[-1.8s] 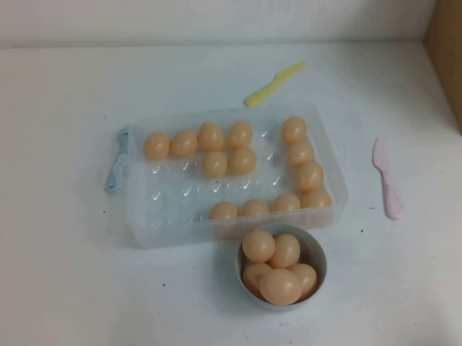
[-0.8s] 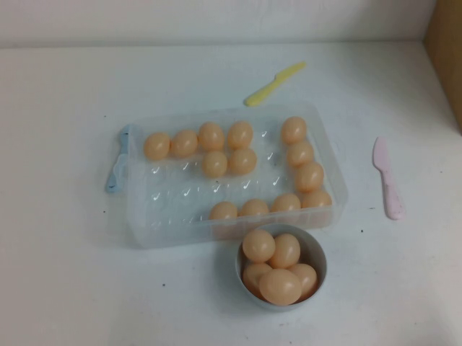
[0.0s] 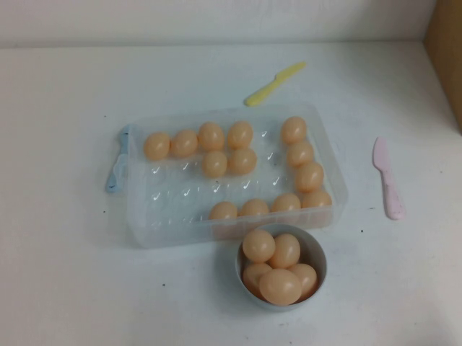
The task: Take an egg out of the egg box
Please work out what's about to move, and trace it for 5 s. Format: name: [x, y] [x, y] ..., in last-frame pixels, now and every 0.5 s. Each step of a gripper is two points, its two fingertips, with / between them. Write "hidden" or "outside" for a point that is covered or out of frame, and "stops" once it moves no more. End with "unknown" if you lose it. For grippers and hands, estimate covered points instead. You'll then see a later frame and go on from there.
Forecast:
light brown egg: [157, 146] [157, 146] [157, 146] [157, 146] hidden hidden [157, 146] [157, 146] [157, 145] [161, 140] [170, 127]
robot's left gripper: outside outside [5, 302]/[5, 302] [38, 248]/[38, 248] [152, 176]/[152, 176] [182, 148]/[183, 148] [149, 144]/[172, 155] [144, 135]/[166, 145] [149, 137]/[171, 147] [151, 141]/[169, 149] [164, 120]/[183, 131]

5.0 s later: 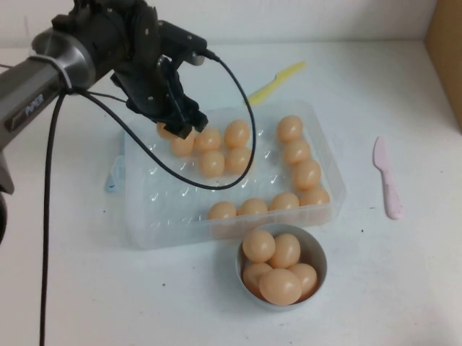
light brown egg: [170, 127] [221, 170] [273, 214] [293, 237] [298, 246] [306, 248] stops
robot's left gripper: [164, 120]/[183, 131] [247, 184]/[265, 202] [289, 214]/[306, 235] [290, 230]/[306, 252] [289, 234]/[308, 260] [279, 170]/[299, 198] [221, 137]/[221, 138] [155, 136]/[155, 136] [125, 169]/[125, 169] [83, 209]/[83, 209] outside

